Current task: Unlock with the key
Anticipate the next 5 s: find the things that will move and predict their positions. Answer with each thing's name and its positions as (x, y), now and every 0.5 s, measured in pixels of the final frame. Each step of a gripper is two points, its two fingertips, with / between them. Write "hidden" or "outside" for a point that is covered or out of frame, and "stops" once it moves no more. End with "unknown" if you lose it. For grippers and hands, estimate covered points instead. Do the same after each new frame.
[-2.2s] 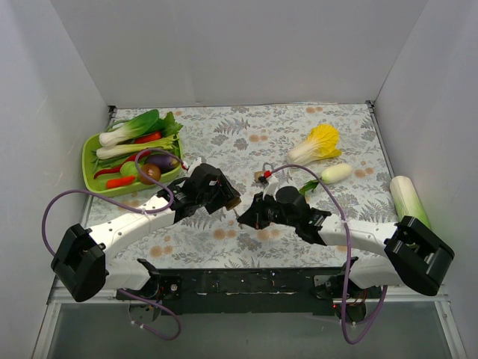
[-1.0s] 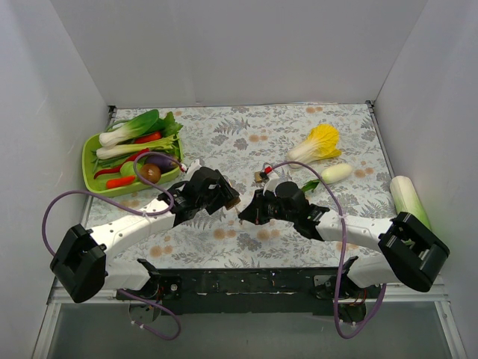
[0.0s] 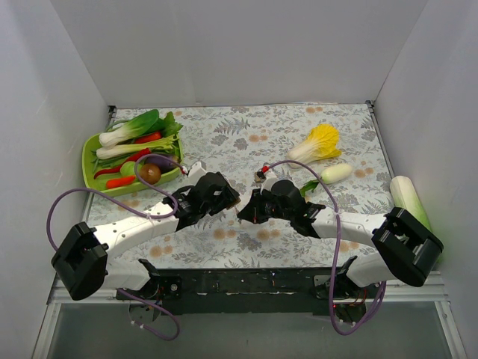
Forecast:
large brass padlock with long shackle: (231, 195) (232, 192) (234, 193) (236, 193) (238, 194) (238, 190) (240, 186) (241, 182) (242, 175) (243, 173) (245, 178)
small silver keys on ring: (238, 213) (240, 214) (242, 214) (244, 214) (246, 214) (247, 212) (249, 207) (249, 205) (249, 202) (251, 199) (257, 198)
robot's left gripper: (225, 202)/(238, 194) (227, 202)/(239, 195) (228, 201)/(241, 194) (233, 205)/(246, 198) (234, 205)/(247, 198) (236, 202)/(248, 195) (238, 195)/(250, 190) (240, 192)/(252, 189) (242, 186)/(254, 185) (243, 183)/(255, 183) (243, 189)/(255, 183)
robot's right gripper: (238, 214)/(238, 214) (239, 214)/(239, 214) (241, 213)/(241, 213) (243, 211)/(243, 211) (245, 210)/(245, 210) (246, 207)/(246, 207) (247, 202)/(247, 202) (248, 201)/(248, 201) (249, 196)/(249, 196) (249, 194)/(249, 194) (255, 193)/(255, 193)

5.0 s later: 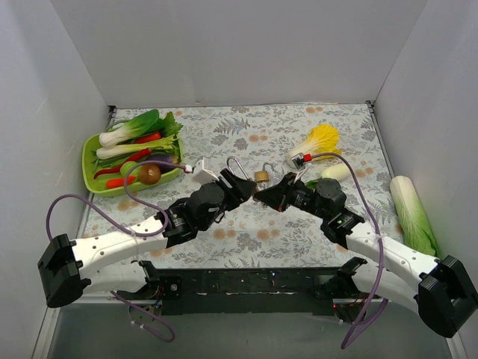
large brass padlock with long shackle: (245, 178) (245, 183) (245, 188) (246, 191) (249, 188) (255, 184) (264, 179) (272, 175) (265, 178) (261, 180) (259, 181)
small silver keys on ring: (257, 198) (256, 204) (254, 209) (254, 213) hidden hidden hidden (274, 200) (271, 199) (268, 200) (270, 203)
robot's left gripper: (243, 190)/(255, 183) (240, 205)/(254, 199) (240, 203)/(254, 197) (243, 203)/(256, 197) (248, 200)/(260, 193) (249, 199)/(261, 191) (249, 198)/(265, 189) (234, 179)/(250, 175) (240, 181)/(249, 182) (242, 180)/(246, 179) (246, 180)/(249, 179)
robot's right gripper: (255, 193)/(256, 193) (260, 191)/(265, 187) (260, 203)/(267, 198) (250, 210)/(257, 205) (247, 203)/(253, 199) (252, 197)/(255, 196) (254, 194)/(257, 193) (273, 184)/(275, 184) (266, 185)/(267, 184) (264, 188)/(265, 187) (262, 189)/(263, 188)

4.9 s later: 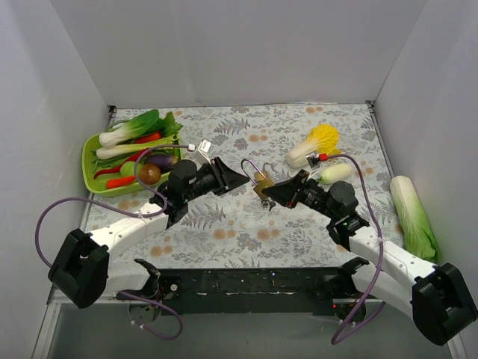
large brass padlock with long shackle: (260, 181) (256, 184) (253, 187) (253, 187) (248, 195) (242, 201) (239, 199) stops
small silver keys on ring: (270, 203) (266, 203) (265, 209) (265, 206) (261, 215) (256, 221) (253, 219) stops
robot's left gripper: (246, 180)/(249, 178) (248, 180)/(251, 179) (249, 179)/(251, 177) (238, 190)/(243, 187) (235, 187)/(247, 179) (239, 186)/(247, 180) (243, 184)/(248, 181) (245, 182)/(249, 182) (246, 183)/(249, 186) (247, 187)/(249, 191) (236, 189)/(246, 193)
robot's right gripper: (263, 189)/(264, 188) (259, 191)/(260, 190) (255, 194)/(256, 193) (255, 193)/(256, 192) (251, 201)/(252, 200) (244, 210)/(245, 208) (241, 208)/(242, 206) stops

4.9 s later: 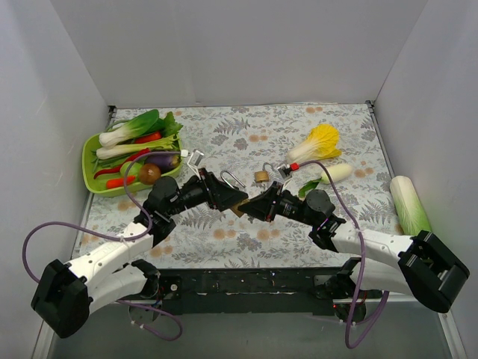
large brass padlock with long shackle: (237, 197) (243, 200) (245, 208) (243, 213) (238, 213) (238, 214) (238, 214) (238, 214) hidden hidden hidden
small silver keys on ring: (250, 218) (254, 219) (254, 225) (250, 227) (246, 227) (247, 228) (249, 229) (249, 230) (244, 224) (236, 204) (237, 194)
robot's left gripper: (239, 188)/(248, 194) (220, 198)/(237, 194) (207, 168)/(226, 168) (195, 169)/(218, 172) (194, 169)/(217, 172) (192, 169)/(215, 172) (190, 169)/(214, 171) (185, 167)/(209, 168) stops
robot's right gripper: (238, 206)/(239, 205) (244, 207)/(245, 206) (247, 215)/(249, 215) (242, 218)/(244, 218) (233, 215)/(244, 216) (235, 210)/(252, 203) (234, 222)/(247, 211) (235, 225)/(248, 214) (232, 221)/(244, 213) (225, 195)/(238, 192) (231, 178)/(245, 177)

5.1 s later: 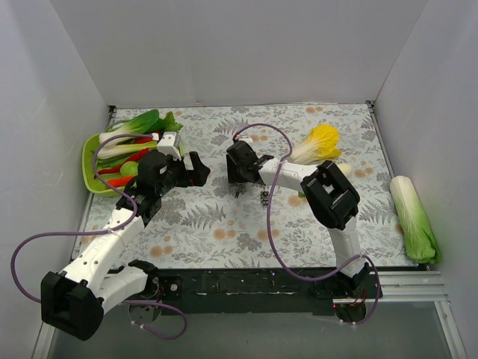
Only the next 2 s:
robot's left gripper: (184, 167)/(209, 168) (179, 166)/(204, 165) (156, 162)/(179, 154) (150, 155)/(175, 151) (149, 154)/(174, 150)
robot's right gripper: (231, 178)/(245, 177) (220, 167)/(241, 162) (270, 156)/(291, 155) (310, 151)/(336, 151) (312, 156)/(338, 155)

